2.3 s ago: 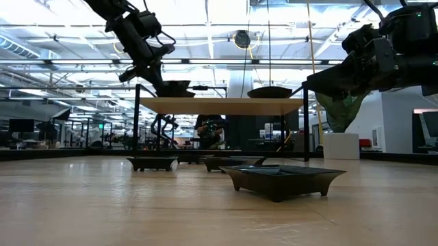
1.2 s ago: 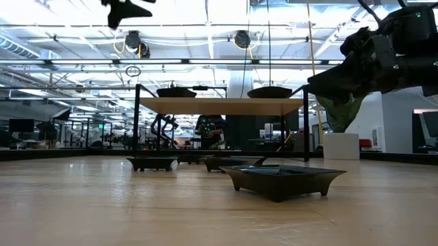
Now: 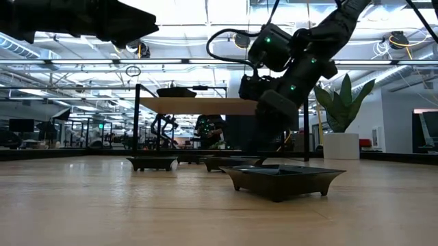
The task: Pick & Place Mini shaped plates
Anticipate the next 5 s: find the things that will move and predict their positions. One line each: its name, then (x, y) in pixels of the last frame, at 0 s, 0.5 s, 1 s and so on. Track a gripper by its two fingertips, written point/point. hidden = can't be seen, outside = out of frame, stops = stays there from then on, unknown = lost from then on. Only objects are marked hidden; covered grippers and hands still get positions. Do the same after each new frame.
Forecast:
black square mini plate: (248, 161) (248, 161) (243, 160) (233, 134) (214, 70) (214, 83) (219, 93) stops
robot's right gripper: (247, 149)/(248, 150) (250, 154)/(251, 154) (250, 154)/(250, 154) (245, 127)/(245, 127) (221, 40)/(221, 40) (229, 75)/(229, 75) (230, 85)/(230, 85) (229, 84)/(232, 85) (208, 50)/(211, 54) (224, 125)/(230, 127) (239, 156)/(244, 155)

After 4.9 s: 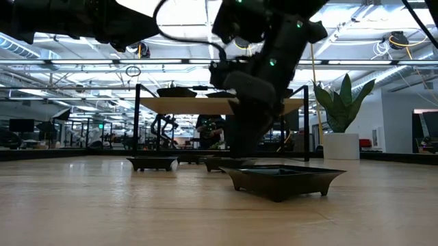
black square mini plate: (227, 164) (225, 164) (217, 122) (209, 80) (208, 59) (216, 67) (219, 79) (219, 89) (220, 93) stops
robot's right gripper: (233, 150)/(239, 151) (241, 163)/(244, 162) (239, 159)/(240, 159) (229, 101)/(229, 101) (222, 50)/(222, 50) (236, 58)/(236, 58) (229, 74)/(229, 74) (231, 76)/(231, 77) (227, 68)/(229, 70) (209, 27)/(207, 36) (252, 122)/(240, 123)

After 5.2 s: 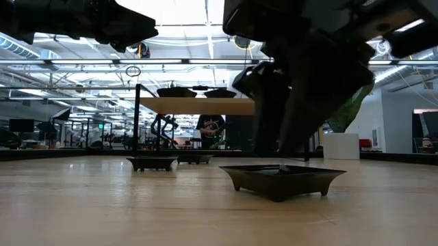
black square mini plate: (282, 181) (282, 181) (282, 181) (264, 172) (206, 49) (218, 54) (220, 81) (220, 91) stops
robot's right gripper: (275, 135)/(257, 139) (265, 156)/(251, 157) (267, 165)/(256, 164) (247, 143)/(246, 144) (210, 28)/(210, 28) (230, 42)/(230, 42) (232, 73)/(232, 73) (230, 83)/(231, 84) (227, 57)/(230, 62) (265, 24)/(263, 30) (299, 26)/(295, 32)

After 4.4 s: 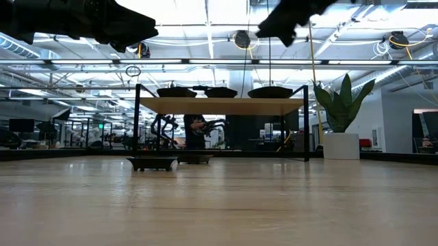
black square mini plate: (194, 159) (194, 159) (194, 159) (194, 159) (194, 159) (194, 159) (194, 159) (189, 157) (189, 157) (201, 125) (219, 69)
robot's left gripper: (159, 31)/(156, 23) (159, 29)/(156, 21) (159, 23)/(156, 14) (164, 81)/(169, 72) (195, 135)/(197, 139) (191, 155)/(193, 161) (193, 138)/(198, 137) (177, 147)/(189, 143) (172, 160)/(184, 158) (178, 158)/(180, 158) (199, 98)/(200, 98)
robot's right gripper: (256, 21)/(255, 27) (293, 23)/(289, 28) (316, 45)/(311, 49) (318, 42)/(313, 46) (314, 51)/(311, 54) (314, 52)/(311, 55) stops

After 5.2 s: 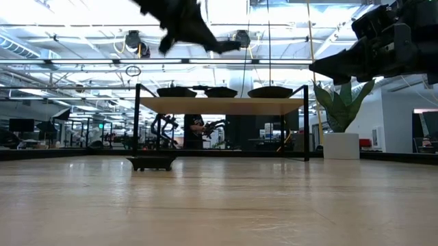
black square mini plate: (226, 46) (224, 60) (223, 73) (222, 83) (221, 88) stops
black square mini plate: (151, 163) (151, 163) (151, 163) (151, 163) (151, 163) (151, 163) (151, 163) (151, 163) (151, 163) (166, 162) (193, 119)
robot's left gripper: (216, 49)/(216, 49) (212, 52)/(212, 51) (218, 75)/(219, 75) (213, 78)/(216, 77) (208, 68)/(209, 66) (172, 106)/(172, 105) (156, 146)/(158, 146) (155, 148)/(156, 148) (148, 161)/(148, 162) (152, 160)/(152, 160) (163, 148)/(163, 148)

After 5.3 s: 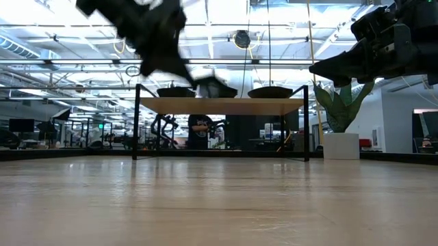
black square mini plate: (210, 86) (216, 85) (222, 85) (223, 87) stops
robot's left gripper: (191, 87)/(191, 87) (205, 32)/(205, 32) (209, 78)/(209, 78) (206, 83)/(209, 82) (217, 64)/(219, 64) (228, 92)/(228, 92) (221, 94)/(222, 94) (197, 45)/(198, 45) (137, 53)/(137, 52) (117, 77)/(116, 75) (106, 71)/(104, 69)
robot's right gripper: (315, 55)/(311, 59) (314, 53)/(311, 57) (314, 53)/(311, 57) (314, 53)/(311, 57) (315, 55)/(311, 59) (315, 55)/(311, 59) (315, 55)/(311, 59) (317, 42)/(313, 47) (328, 34)/(324, 40) (332, 49)/(327, 53) (336, 62)/(332, 66)

